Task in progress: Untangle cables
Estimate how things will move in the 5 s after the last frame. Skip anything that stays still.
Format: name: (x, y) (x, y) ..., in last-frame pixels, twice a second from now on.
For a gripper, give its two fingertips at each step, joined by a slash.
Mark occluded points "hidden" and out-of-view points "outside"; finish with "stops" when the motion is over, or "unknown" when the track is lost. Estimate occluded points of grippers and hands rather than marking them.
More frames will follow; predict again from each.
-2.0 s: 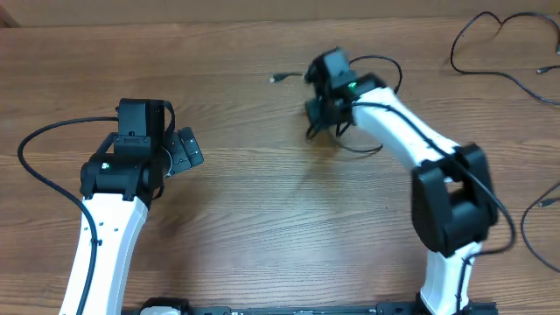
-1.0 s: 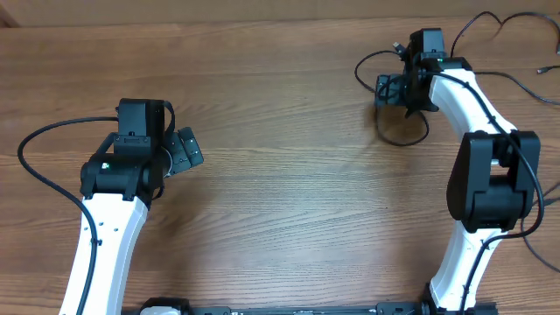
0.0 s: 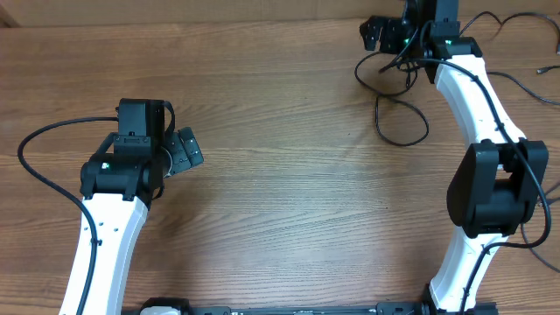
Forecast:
robot's right gripper: (364, 29)/(401, 31) (388, 3)/(430, 5) outside outside (432, 8)/(491, 3) (450, 43)/(518, 30) (488, 89)/outside (469, 119)/(548, 101) (520, 274)/outside outside outside

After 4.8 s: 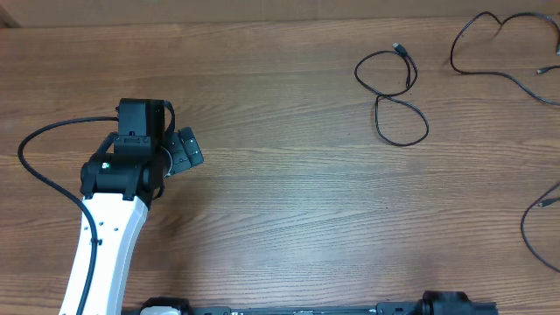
robot's left gripper: (144, 164)/(189, 146) (144, 164)/(189, 146) (144, 164)/(189, 146) (144, 164)/(189, 146) (144, 164)/(189, 146) (144, 164)/(189, 146) (144, 164)/(189, 146) (144, 164)/(189, 146) (144, 164)/(189, 146) (144, 164)/(189, 146) (126, 169)/(175, 149)
robot's right gripper: outside outside (507, 264)/outside (433, 170)/(495, 163) (421, 171)/(472, 171) (418, 175)/(467, 176) stops

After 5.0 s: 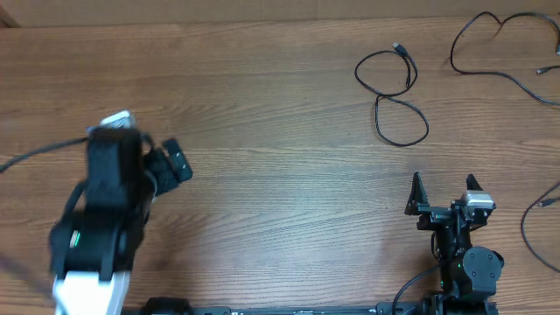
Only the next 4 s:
robot's left gripper: (128, 168)/(176, 148) (117, 213)/(170, 201) (129, 204)/(179, 198) (152, 188)/(196, 184) stops

